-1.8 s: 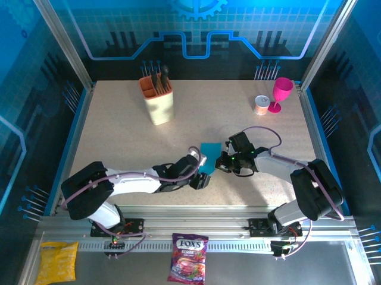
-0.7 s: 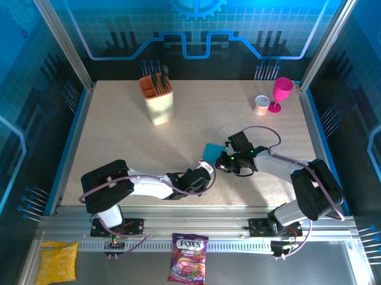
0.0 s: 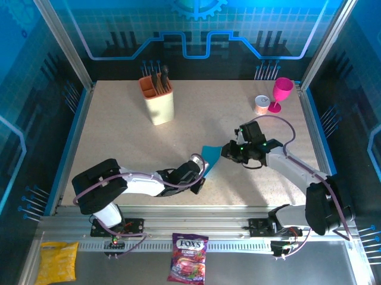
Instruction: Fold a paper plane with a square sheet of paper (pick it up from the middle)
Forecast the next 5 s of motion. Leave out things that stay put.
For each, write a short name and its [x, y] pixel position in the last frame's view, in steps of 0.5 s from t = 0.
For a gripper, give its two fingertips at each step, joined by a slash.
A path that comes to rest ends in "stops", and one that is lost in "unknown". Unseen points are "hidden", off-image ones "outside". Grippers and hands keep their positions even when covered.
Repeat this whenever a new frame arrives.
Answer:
robot's right gripper: [222, 154]/[225, 155] [215, 161]/[222, 163] [212, 170]/[218, 172] [214, 171]/[214, 171] [214, 171]/[214, 171] [214, 171]/[214, 171] [214, 171]/[214, 171] [216, 160]/[220, 161] [211, 150]/[212, 150] [201, 156]/[201, 156] [201, 158]/[202, 158]

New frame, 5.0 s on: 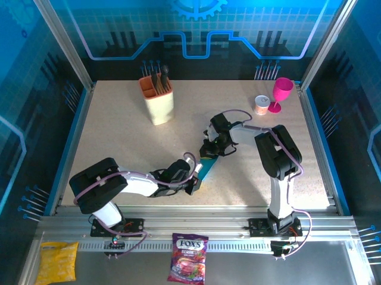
blue folded paper: [206, 163] [202, 160] [198, 157] [198, 157] [200, 163] [201, 166] [204, 162] [206, 161] [206, 163] stops
robot's left gripper: [200, 182]/[201, 182] [197, 181]/[197, 181] [197, 177]/[197, 177] [198, 177]/[198, 177] [195, 178]/[199, 179] [195, 176]/[203, 181] [197, 178]/[205, 184] stops
robot's right gripper: [201, 158]/[202, 158] [205, 138]/[210, 139] [208, 151]/[214, 153] [203, 158]/[210, 159] [206, 160]/[207, 160] [212, 167]/[212, 168] [212, 164]/[212, 164] [212, 164]/[212, 164] [211, 163]/[215, 165] [220, 153]/[225, 155] [213, 150]/[215, 151]

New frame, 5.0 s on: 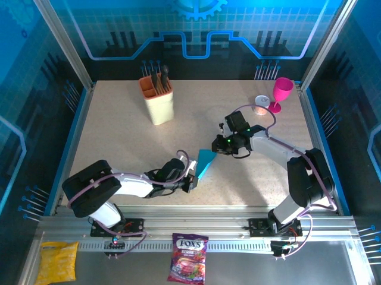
robot's right gripper: [213, 150]/[215, 151] [212, 160]/[214, 160] [205, 168]/[205, 167] [202, 172]/[203, 172] [201, 173]/[201, 173] [199, 171]/[199, 171] [197, 170]/[197, 170] [199, 167]/[199, 167] [202, 172]/[202, 172] [199, 170]/[199, 170] [197, 170]/[197, 170]

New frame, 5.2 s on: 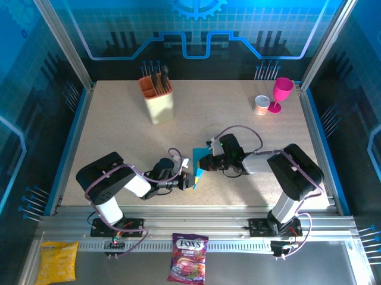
robot's left gripper: [197, 179]/[197, 179] [197, 178]/[197, 178] [197, 177]/[197, 177] [197, 177]/[197, 177] [196, 177]/[197, 177] [194, 169]/[194, 169] [200, 174]/[200, 174] [202, 177]/[202, 177] [200, 180]/[200, 180] [200, 186]/[200, 187] [194, 199]/[194, 199]

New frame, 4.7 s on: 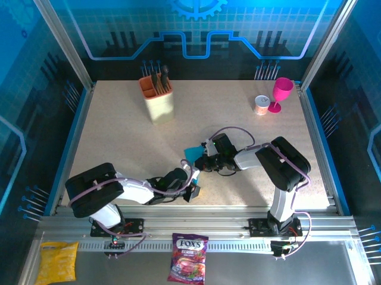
robot's left gripper: [200, 190]/[200, 190] [192, 193]/[192, 193] [202, 179]/[202, 179] [197, 178]/[197, 178] [197, 178]/[197, 178] [197, 178]/[197, 178] [197, 178]/[197, 178] [197, 178]/[197, 178] [197, 178]/[198, 178] [198, 178]/[198, 178] [208, 188]/[208, 188]
robot's right gripper: [194, 169]/[194, 169] [194, 168]/[194, 169] [194, 168]/[194, 168] [194, 169]/[196, 169] [204, 162]/[204, 162] [195, 171]/[195, 171] [192, 165]/[192, 165] [188, 153]/[189, 153] [189, 151]/[189, 151] [205, 134]/[206, 134] [222, 146]/[223, 146]

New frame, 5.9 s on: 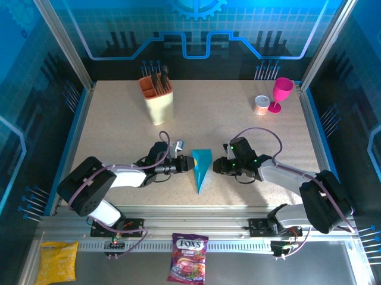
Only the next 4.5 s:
blue folded paper: [201, 167] [201, 167] [202, 167] [205, 167] [201, 168] [195, 168] [192, 169] [193, 170] stops
robot's left gripper: [193, 163]/[196, 163] [190, 162]/[195, 161] [196, 162]/[201, 161] [204, 167]/[204, 167] [198, 156]/[198, 156] [188, 164]/[190, 165] [187, 165]/[194, 168] [186, 167]/[195, 170] [193, 160]/[202, 163] [193, 156]/[203, 160]

